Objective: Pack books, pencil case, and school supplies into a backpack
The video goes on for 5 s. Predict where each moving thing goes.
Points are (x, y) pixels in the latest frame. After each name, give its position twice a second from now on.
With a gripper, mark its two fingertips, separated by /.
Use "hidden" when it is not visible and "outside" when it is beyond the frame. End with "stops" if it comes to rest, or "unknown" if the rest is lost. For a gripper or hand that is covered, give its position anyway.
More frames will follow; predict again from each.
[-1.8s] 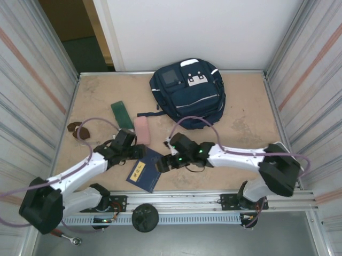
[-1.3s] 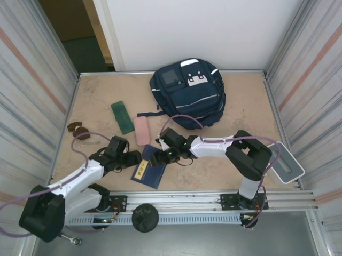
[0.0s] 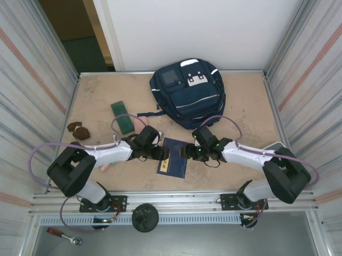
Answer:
dark blue book with yellow label: (174, 158) (174, 158) (176, 155) (184, 143) (214, 123) (229, 116) (231, 119) (227, 120) (221, 120) (212, 112) (197, 96)
left gripper: (169, 153)/(168, 156) (168, 152)/(167, 156) (169, 149)/(168, 153) (171, 139)/(170, 143) (177, 121)/(176, 125) (192, 111)/(190, 116) (201, 111)/(198, 114) (199, 104)/(197, 107) (194, 90)/(192, 93) (191, 81)/(189, 84) (190, 79)/(188, 82)
right gripper: (181, 151)/(181, 155) (178, 155)/(179, 158) (181, 150)/(183, 154) (187, 143)/(191, 148) (217, 123)/(221, 128) (232, 117)/(234, 121) (233, 119)/(235, 123) (230, 120)/(232, 124) (224, 120)/(226, 123) (215, 112)/(217, 116) (200, 98)/(202, 102)

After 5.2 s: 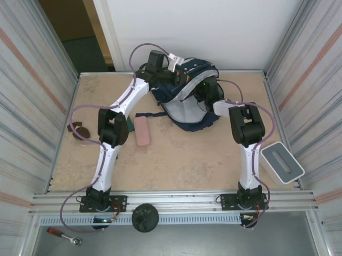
navy blue backpack: (188, 93) (188, 93) (191, 99) (193, 102) (194, 105) (196, 107) (196, 104) (192, 101) stops
left gripper: (189, 77)/(188, 81) (189, 76)/(188, 79) (198, 93)/(197, 97) (188, 108)/(187, 113) (176, 122)/(174, 127) (168, 132)/(167, 137) (175, 128)/(174, 132) (176, 127)/(175, 130) (175, 126)/(174, 129) stops
right gripper: (193, 91)/(194, 95) (206, 92)/(211, 102) (219, 117)/(222, 122) (221, 123)/(224, 127) (222, 125)/(224, 129) (222, 125)/(224, 129) (225, 118)/(227, 122) (222, 108)/(224, 112) (212, 116)/(213, 120) (199, 133)/(199, 138) (185, 142)/(188, 145)

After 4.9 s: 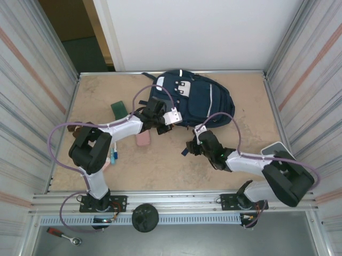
navy blue backpack: (190, 100) (191, 100) (191, 100) (190, 100) (188, 101) (186, 101) (183, 102) (181, 102) (179, 101) (177, 101) (176, 102)
left gripper: (175, 124)/(173, 127) (175, 124)/(173, 127) (175, 124)/(173, 126) (173, 125)/(171, 127) (167, 124)/(166, 127) (169, 126)/(168, 129) (187, 134)/(185, 138) (185, 131)/(184, 134) (175, 123)/(173, 126) (187, 134)/(185, 138) (183, 128)/(182, 131)
right gripper: (186, 144)/(189, 149) (183, 135)/(186, 135) (183, 131)/(186, 130) (190, 134)/(192, 133) (205, 134)/(206, 136) (205, 134)/(206, 137) (200, 135)/(201, 137) (203, 134)/(204, 137) (202, 132)/(203, 135) (194, 133)/(196, 135) (192, 133)/(193, 136)

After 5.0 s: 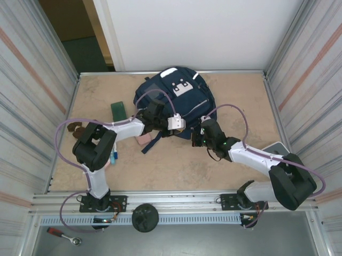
navy blue backpack: (176, 102) (173, 102) (171, 103) (171, 103) (170, 105) (170, 105) (170, 105) (171, 105) (171, 106) (171, 107) (177, 109)
left gripper: (183, 128)/(182, 131) (169, 125)/(168, 127) (182, 132)/(179, 136) (180, 129)/(177, 132) (167, 128)/(165, 131) (181, 130)/(178, 133) (179, 127)/(177, 130) (169, 124)/(167, 127) (173, 131)/(170, 134) (187, 132)/(185, 135) (184, 127)/(182, 130)
right gripper: (192, 133)/(193, 136) (194, 132)/(195, 135) (188, 132)/(189, 135) (189, 133)/(190, 135) (192, 131)/(193, 134) (187, 132)/(188, 135) (190, 130)/(191, 133) (198, 126)/(199, 128) (197, 127)/(198, 130) (196, 129)/(197, 131) (206, 125)/(207, 128)

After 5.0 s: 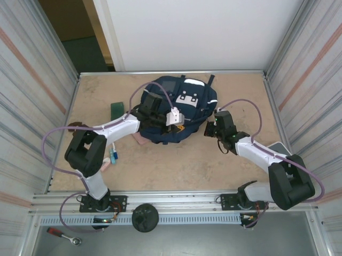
navy blue backpack: (177, 109) (181, 109) (182, 110) (183, 111) (195, 106) (190, 107) stops
left gripper: (184, 127)/(182, 130) (182, 128)/(179, 131) (182, 129)/(180, 132) (183, 130)/(181, 133) (174, 117)/(172, 120) (165, 112)/(163, 116) (185, 124)/(181, 129) (198, 134)/(195, 138) (203, 134)/(199, 138) (201, 133)/(198, 136) (201, 132)/(198, 135)
right gripper: (206, 125)/(207, 128) (211, 123)/(212, 126) (213, 118)/(215, 121) (216, 113)/(218, 116) (214, 127)/(216, 131) (196, 134)/(198, 138) (204, 128)/(206, 134) stops

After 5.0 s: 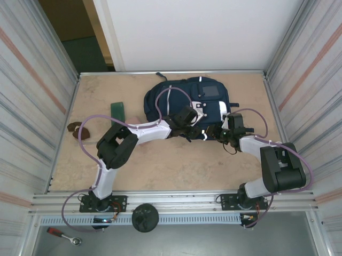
left gripper: (201, 132)/(198, 135) (199, 130)/(196, 134) (198, 130)/(196, 134) (198, 130)/(196, 134) (197, 129)/(195, 132) (195, 127)/(193, 131) (193, 126)/(191, 129) (195, 125)/(192, 129) (195, 126)/(192, 129) (194, 126)/(191, 129) (192, 126)/(189, 129)

